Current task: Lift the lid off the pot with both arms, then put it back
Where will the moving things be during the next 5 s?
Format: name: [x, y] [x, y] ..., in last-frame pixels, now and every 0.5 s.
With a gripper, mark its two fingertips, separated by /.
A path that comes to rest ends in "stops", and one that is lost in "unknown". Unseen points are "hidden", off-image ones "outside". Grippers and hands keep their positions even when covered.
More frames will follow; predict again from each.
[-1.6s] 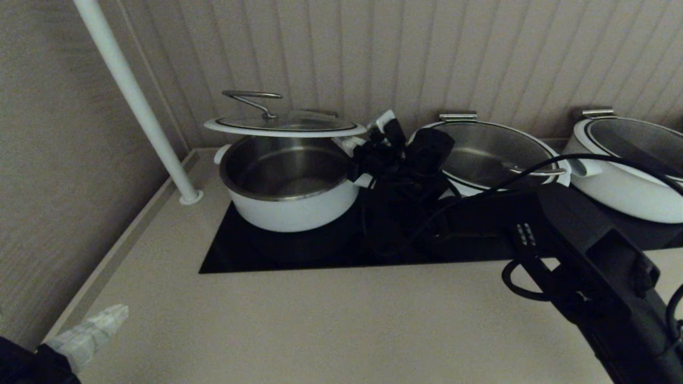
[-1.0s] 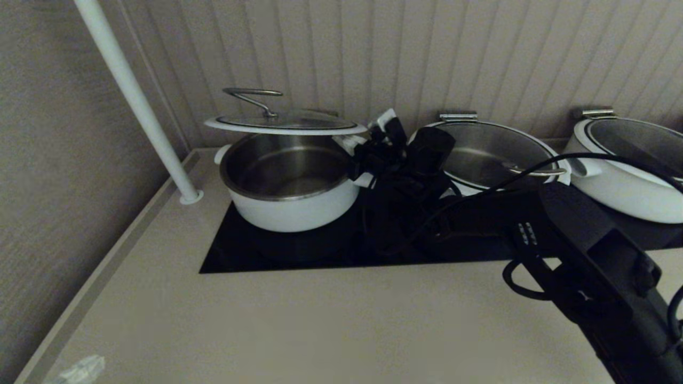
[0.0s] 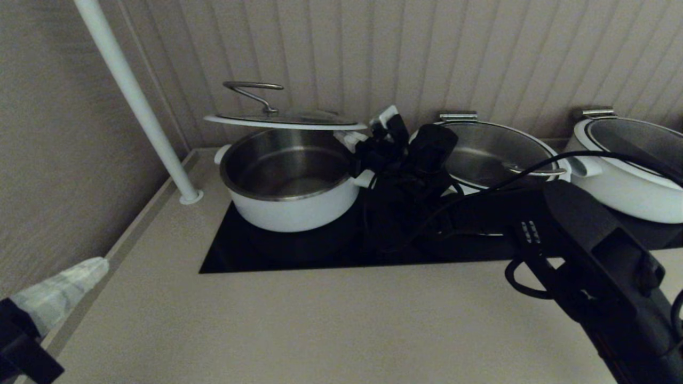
robot's left gripper: [106, 259]/[108, 260] [162, 215]/[164, 215] [208, 184]/[209, 185] [229, 162]/[231, 162] [237, 150]/[238, 150] [240, 135]/[242, 135] [242, 127]/[244, 127] [243, 122]/[245, 122] stops
robot's right gripper: [337, 122]/[338, 121] [337, 121]/[339, 120] [337, 121]/[339, 120] [337, 118]/[338, 117] [337, 116]/[338, 115] [337, 115]/[339, 114] [335, 112]/[336, 111] [327, 119]/[328, 118] [329, 140]/[330, 139] [336, 142]/[337, 141] [350, 152]/[352, 151]

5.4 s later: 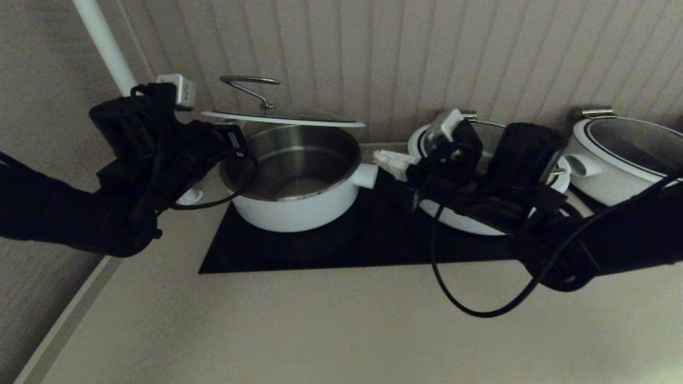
robot's left gripper: [243, 117]/[244, 117] [241, 116]/[243, 116] [237, 120]/[238, 120] [235, 119]/[237, 119] [232, 116]/[234, 116] [232, 116]/[233, 116] [232, 117]/[233, 117] [228, 114]/[230, 114] [230, 111]/[231, 111] [230, 110]/[231, 110] [229, 101]/[231, 101]
robot's right gripper: [375, 152]/[376, 150] [457, 142]/[459, 140] [539, 166]/[541, 165] [595, 230]/[597, 229] [628, 249]/[631, 248] [645, 338]/[648, 337] outside outside outside outside outside

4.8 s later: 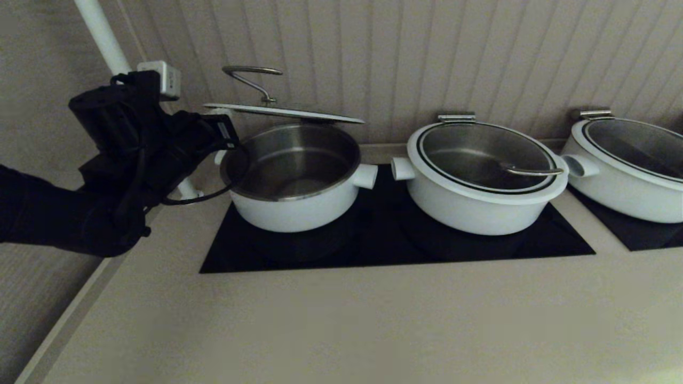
glass pot lid with white rim and metal handle: [284, 111] [284, 103] [285, 96] [286, 88] [287, 81] [288, 75] stops
robot's left gripper: [229, 106]/[231, 106] [231, 96]/[232, 96] [233, 82]/[234, 82] [233, 75]/[235, 75] [230, 52]/[231, 51] [245, 41]/[247, 40] [251, 42]/[252, 42] [256, 43]/[258, 43] [258, 43]/[259, 42] [254, 52]/[256, 52] [244, 67]/[245, 67]

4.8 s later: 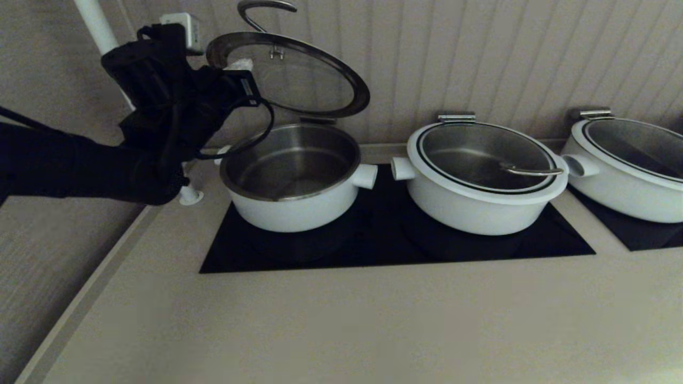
robot's left gripper: [248, 61]/[250, 61] [234, 64]/[236, 64] [224, 53]/[226, 53] [217, 55]/[219, 55] [214, 49]/[216, 49] [215, 27]/[217, 27] [227, 22]/[228, 21] [236, 22]/[238, 21] [236, 28]/[238, 28] [233, 29]/[235, 29] [235, 23]/[236, 23]

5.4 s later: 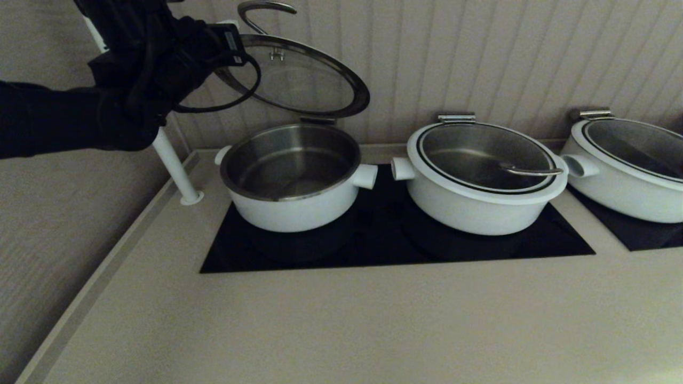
glass pot lid with white rim and metal handle: [288, 75] [288, 83] [287, 91] [286, 102] [284, 115] [284, 119] [284, 123] [284, 132] [285, 139] [287, 145] [288, 149]
robot's left gripper: [237, 27]/[238, 26] [240, 47]/[241, 47] [240, 65]/[242, 65] [239, 76]/[240, 76] [238, 91]/[239, 91] [233, 105]/[235, 105] [231, 119]/[233, 119] [233, 137]/[235, 137] [235, 149]/[236, 149] [235, 160]/[237, 160] [238, 173]/[239, 173]

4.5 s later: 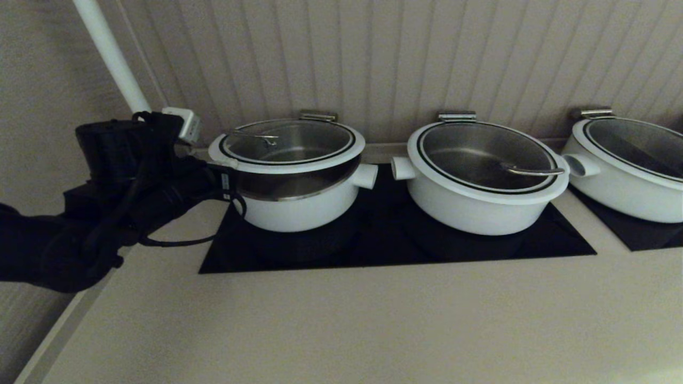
robot's left gripper: [235, 161]/[237, 161] [238, 173]/[239, 174] [240, 183]/[241, 183] [242, 189]/[243, 189] [243, 197]/[244, 197] [239, 201]/[241, 201] [231, 208]/[232, 208] [219, 217]/[221, 217] [200, 226]/[202, 226] [181, 245]/[183, 245] [137, 300]/[139, 300]

